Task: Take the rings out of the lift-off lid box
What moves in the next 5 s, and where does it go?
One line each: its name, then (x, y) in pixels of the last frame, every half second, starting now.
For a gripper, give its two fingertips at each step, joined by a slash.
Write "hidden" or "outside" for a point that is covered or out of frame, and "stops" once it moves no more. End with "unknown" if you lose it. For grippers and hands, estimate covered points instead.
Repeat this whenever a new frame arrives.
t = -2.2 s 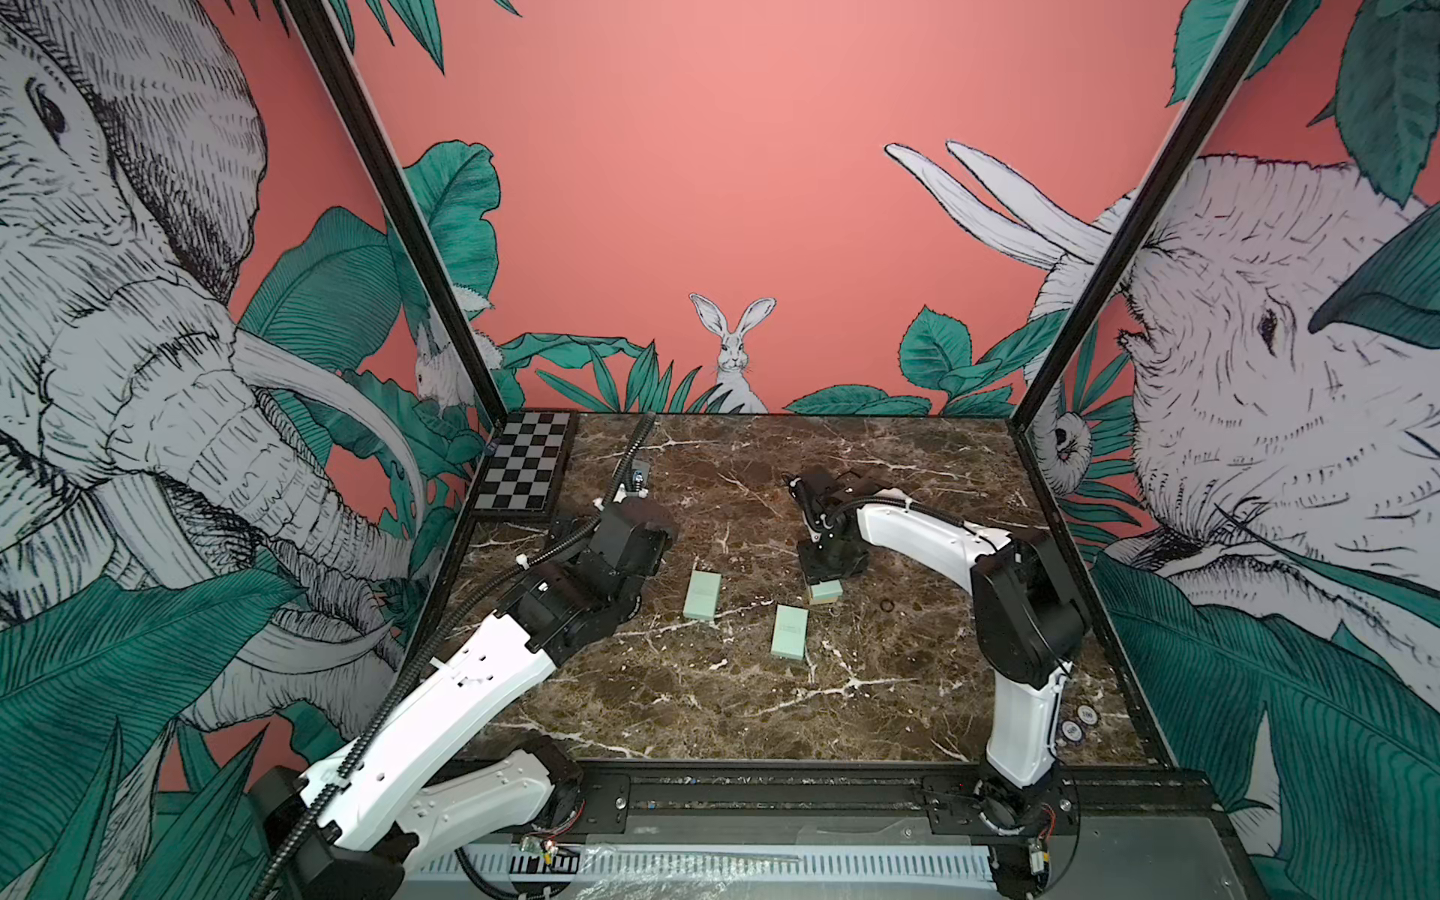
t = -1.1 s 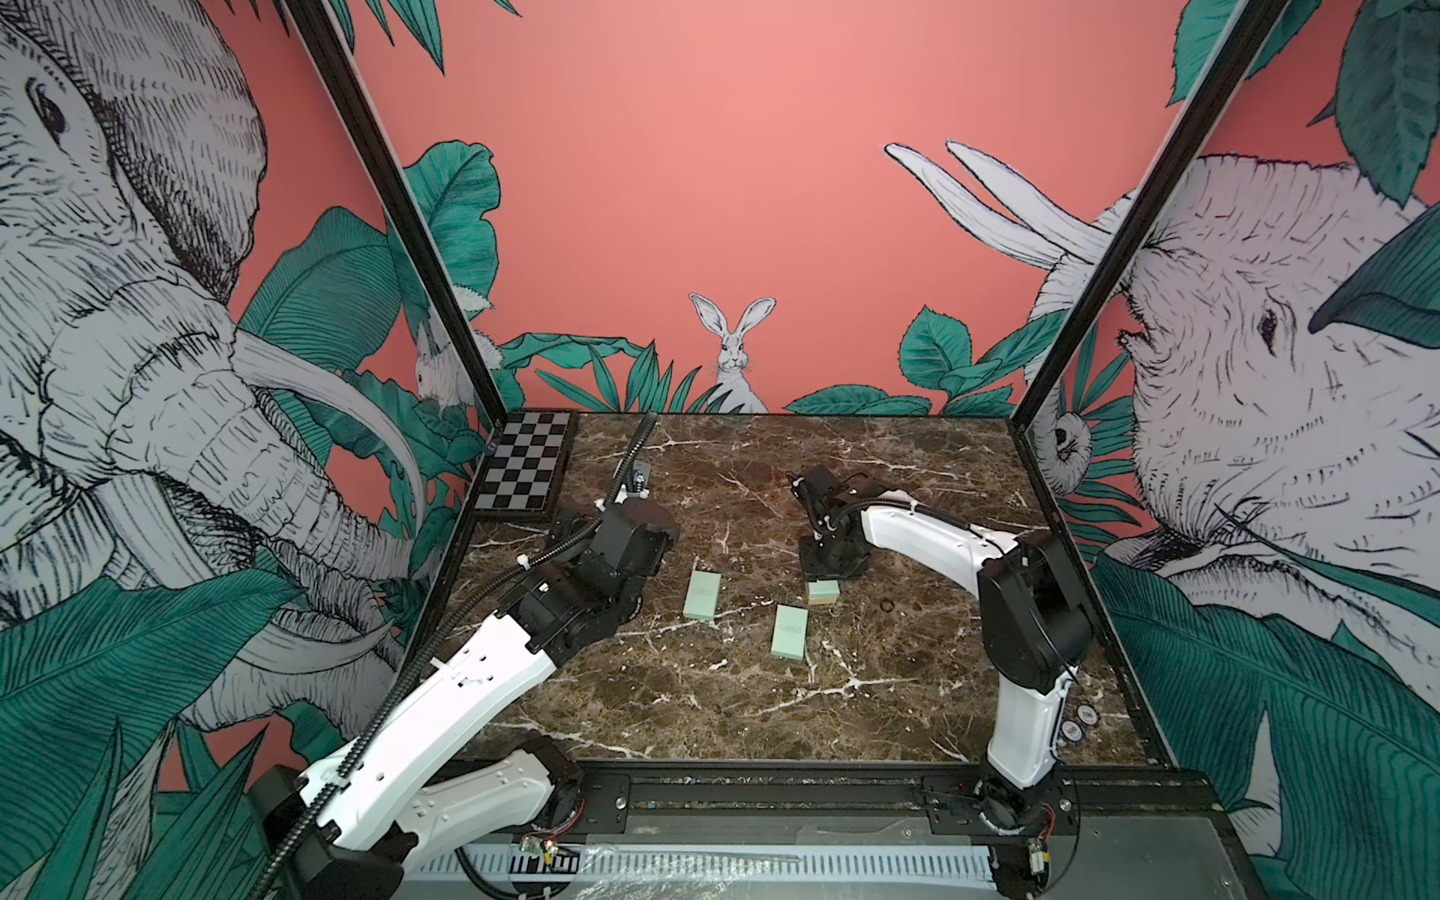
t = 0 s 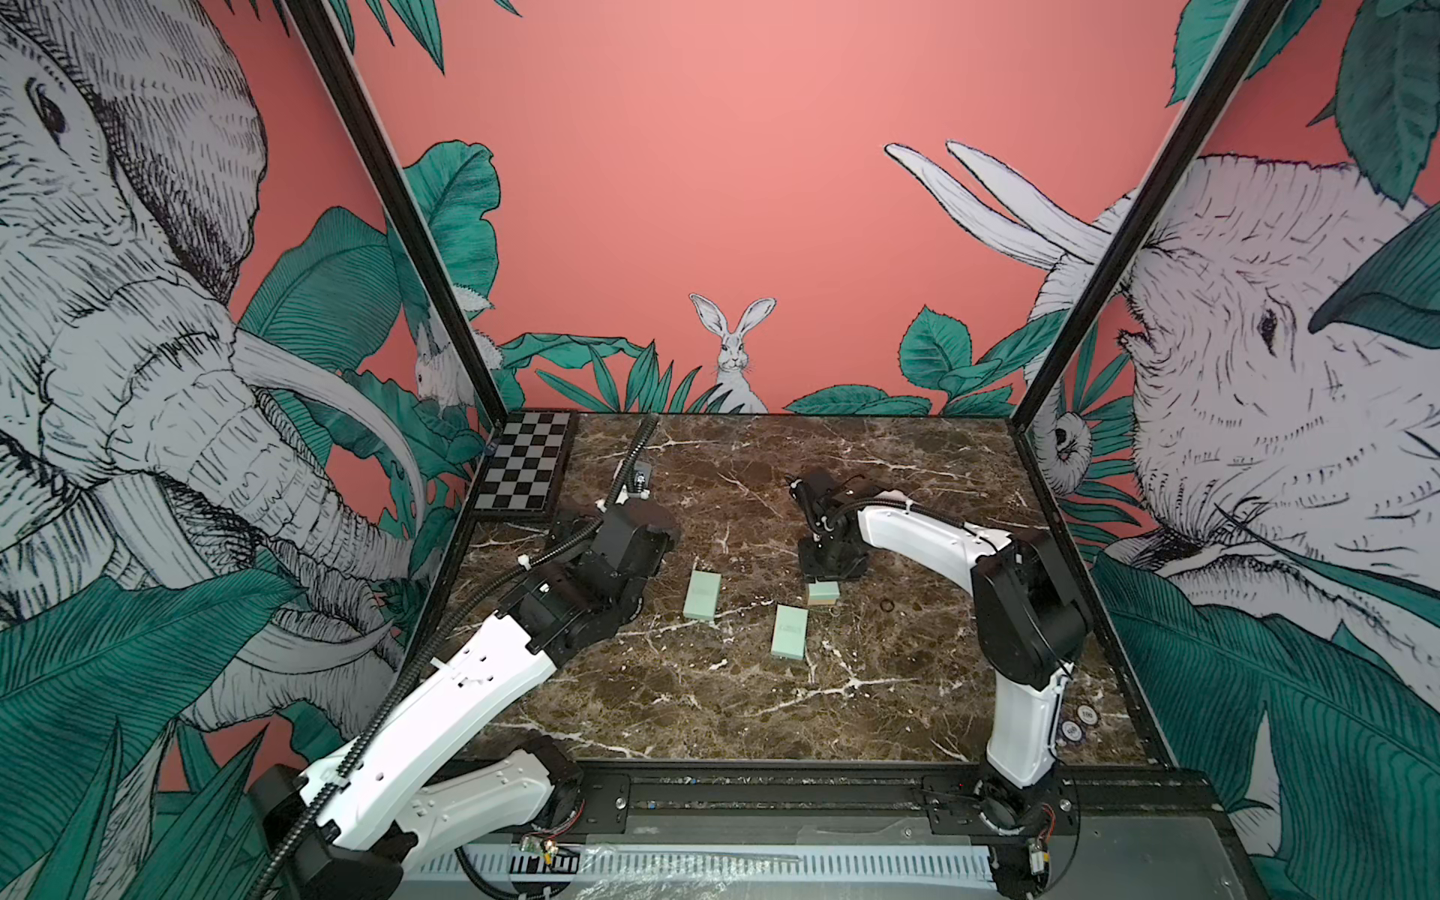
robot's left gripper: (575, 507)/(641, 521) (575, 507)/(641, 521) (575, 507)/(641, 521) (575, 507)/(640, 521) (578, 510)/(643, 524) (586, 513)/(653, 519) (576, 524)/(641, 526) (571, 534)/(636, 536) (574, 535)/(638, 539) (577, 537)/(640, 542) (588, 542)/(650, 550)
robot's right gripper: (807, 579)/(832, 579) (806, 582)/(834, 582) (811, 577)/(845, 575) (815, 576)/(826, 576) (810, 578)/(835, 577) (801, 566)/(856, 565) (773, 607)/(827, 609) (759, 625)/(808, 626) (763, 628)/(805, 630) stops

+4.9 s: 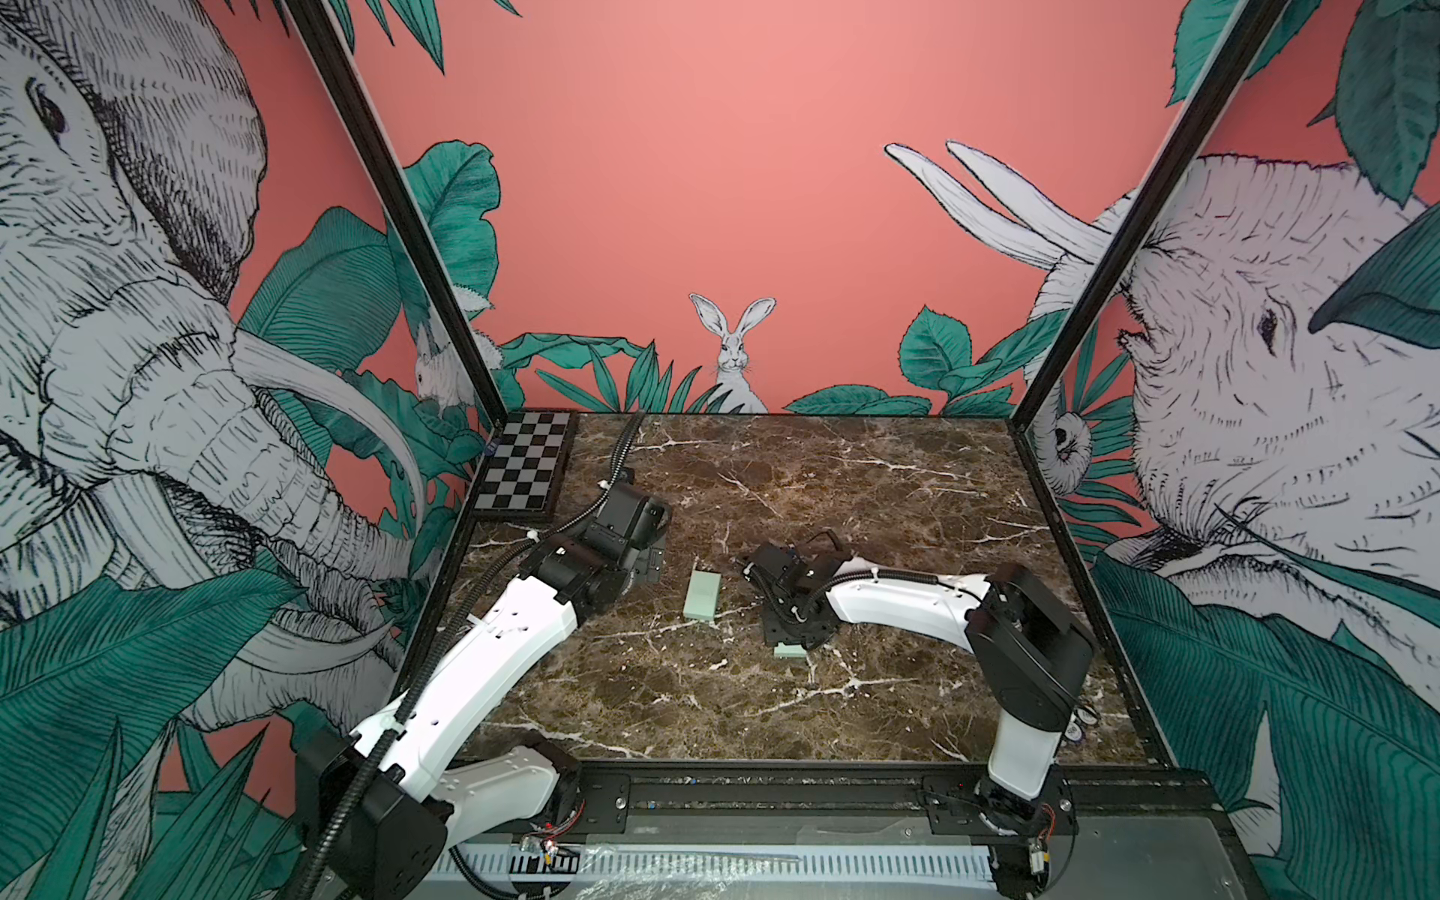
mint green box lid: (790, 634) (799, 601) (795, 599) (787, 606) stops
box base with black insert: (790, 639) (799, 605) (792, 604) (781, 611) (777, 611) stops
robot's left gripper: (580, 540)/(643, 546) (648, 571)/(704, 596) (714, 600)/(758, 643) (742, 593)/(778, 646) (745, 596)/(776, 651) (744, 601)/(768, 661) (747, 599)/(770, 659) (751, 586)/(776, 644) (753, 582)/(778, 637) stops
robot's right gripper: (772, 633)/(802, 633) (780, 597)/(806, 597) (774, 608)/(794, 606) (773, 614)/(790, 610) stops

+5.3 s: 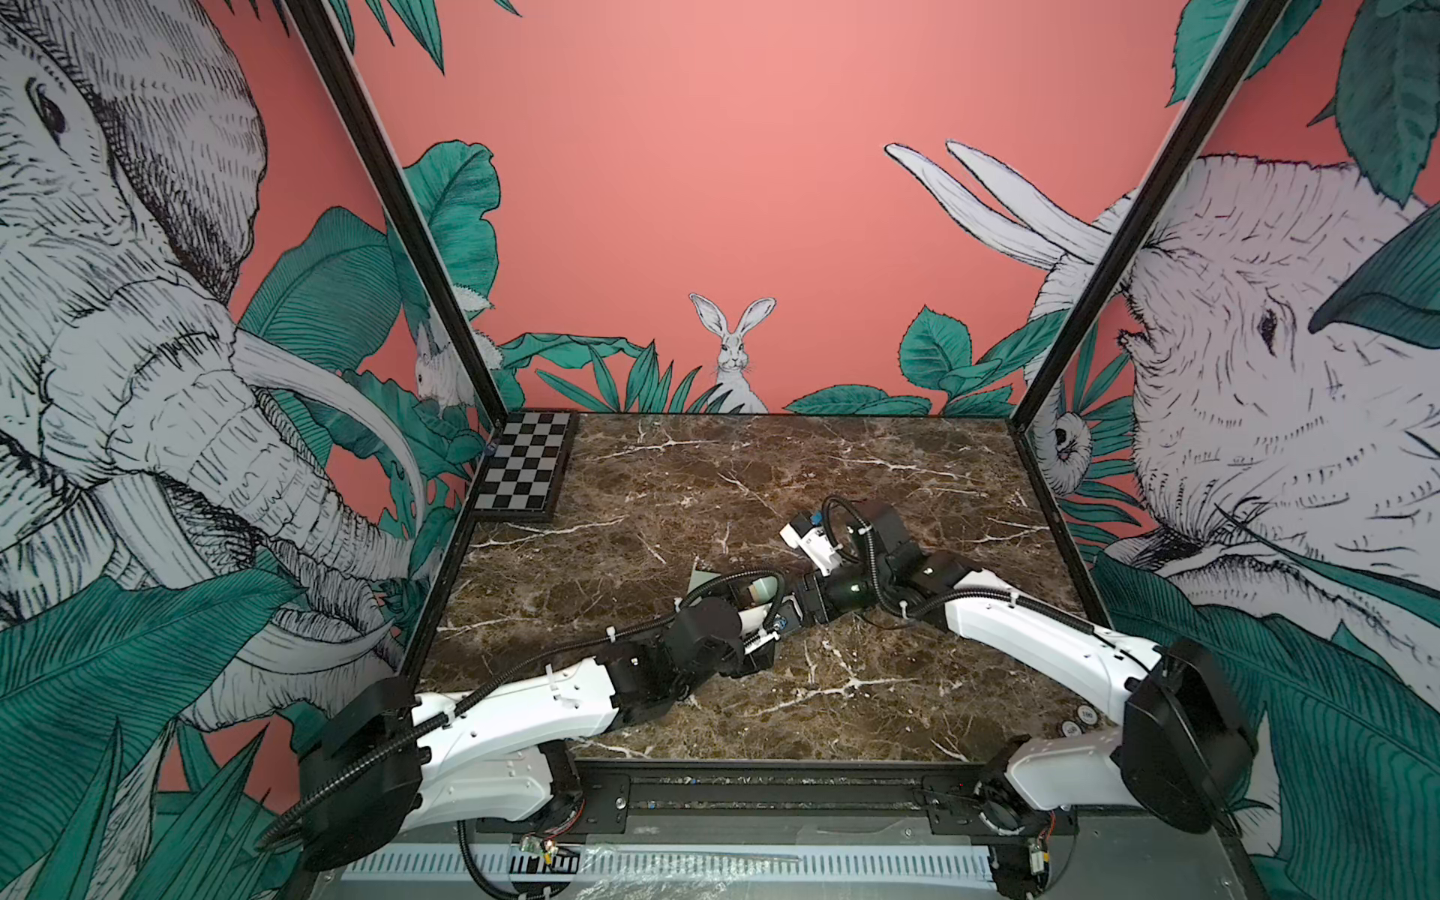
mint green box lid: (783, 605) (783, 605) (781, 605) (779, 607) (778, 607) (778, 607) (778, 607) (778, 605) (784, 602) (787, 599) (810, 590)
robot's left gripper: (750, 583)/(773, 630) (750, 583)/(773, 629) (743, 580)/(769, 627) (748, 582)/(779, 638) (750, 585)/(778, 638) (751, 587)/(776, 635) (750, 588)/(773, 633) (751, 586)/(773, 631) (753, 583)/(777, 628) (756, 583)/(782, 627) (725, 597)/(748, 639)
robot's right gripper: (765, 613)/(779, 608) (763, 613)/(777, 608) (764, 613)/(777, 608) (761, 617)/(774, 612) (762, 620)/(775, 614) (762, 619)/(775, 612) (761, 617)/(774, 610) (765, 615)/(777, 608) (770, 611)/(781, 604) (775, 610)/(786, 602) (792, 586)/(805, 583)

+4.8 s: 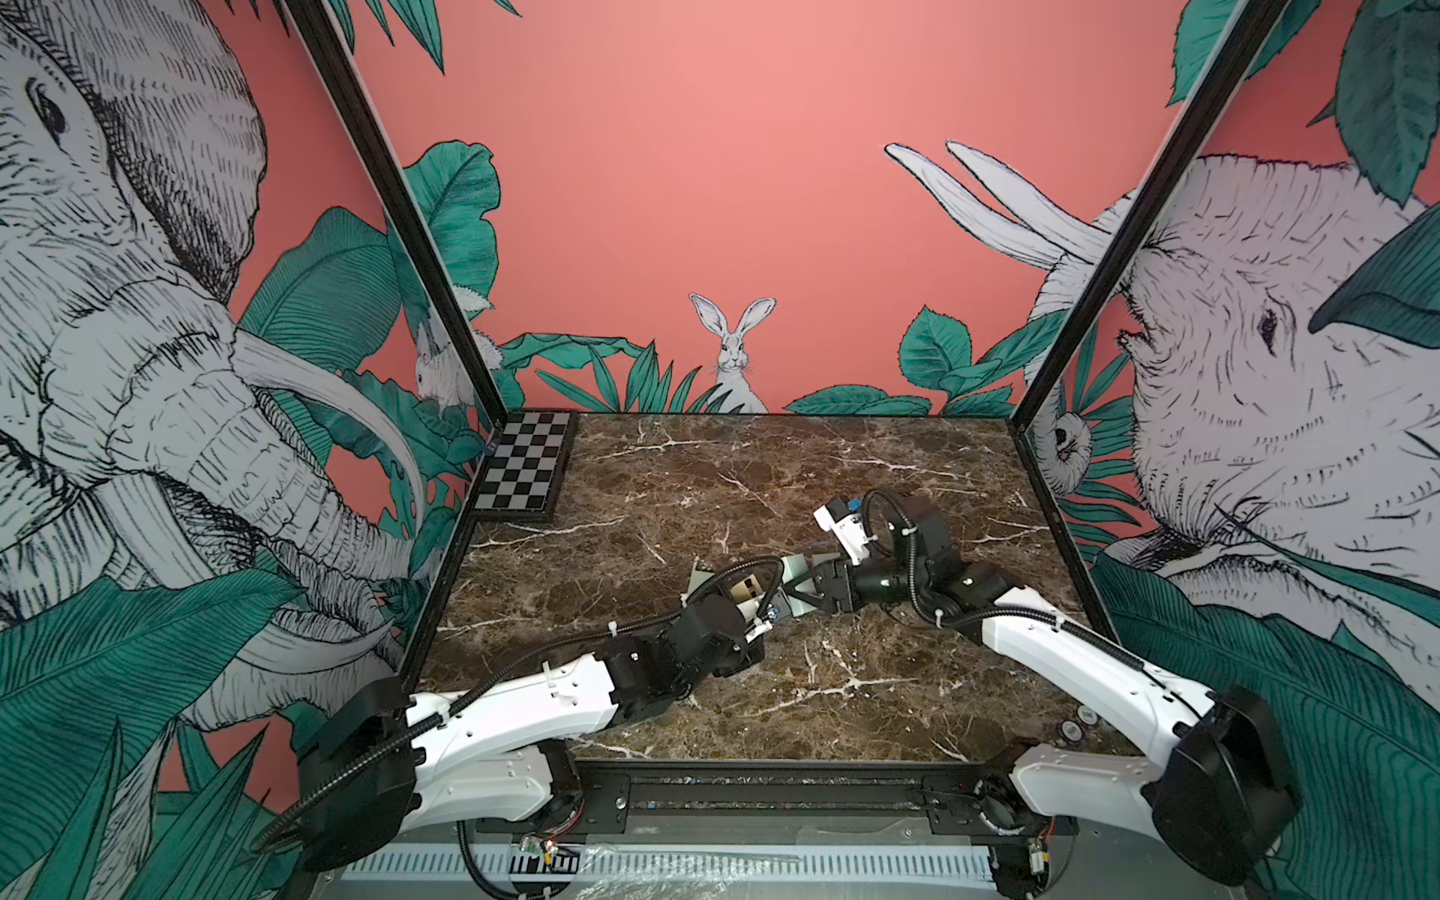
mint green box lid: (799, 585) (828, 598) (861, 620) (882, 642) (880, 652) stops
box base with black insert: (754, 598) (773, 637) (782, 641) (781, 631) stops
robot's left gripper: (735, 587)/(760, 629) (743, 615)/(768, 656) (780, 607)/(811, 643) (779, 613)/(821, 629) (766, 622)/(809, 628) (753, 628)/(808, 634) (729, 593)/(789, 597) (678, 626)/(734, 627) (685, 639)/(740, 641) (714, 637)/(762, 652) (713, 632)/(754, 655)
robot's right gripper: (786, 591)/(799, 587) (804, 591)/(823, 590) (856, 630)/(881, 629) (868, 643)/(894, 644) (862, 655)/(892, 657) (857, 642)/(893, 644) (825, 616)/(856, 615) (772, 627)/(796, 623) (773, 628)/(792, 625) (773, 632)/(789, 629) (772, 636)/(784, 634)

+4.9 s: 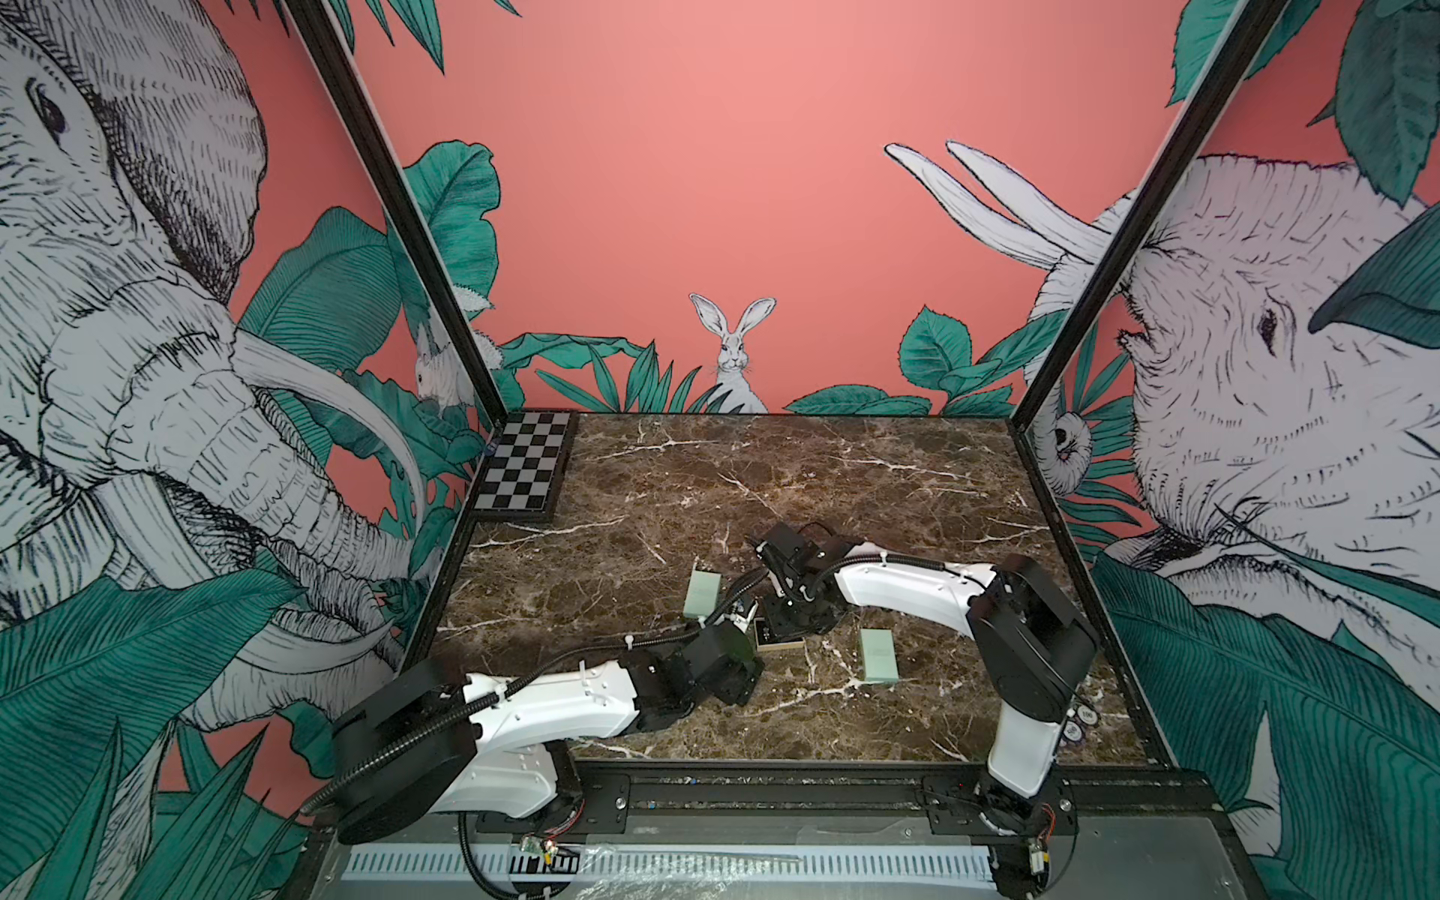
robot's left gripper: (716, 635)/(757, 659) (720, 632)/(756, 648) (731, 637)/(758, 641) (738, 642)/(756, 641) (745, 641)/(759, 641) (757, 637)/(761, 636) (754, 638)/(761, 638) (735, 642)/(760, 642) (730, 635)/(757, 633) (731, 643)/(754, 642) (738, 645)/(758, 643)

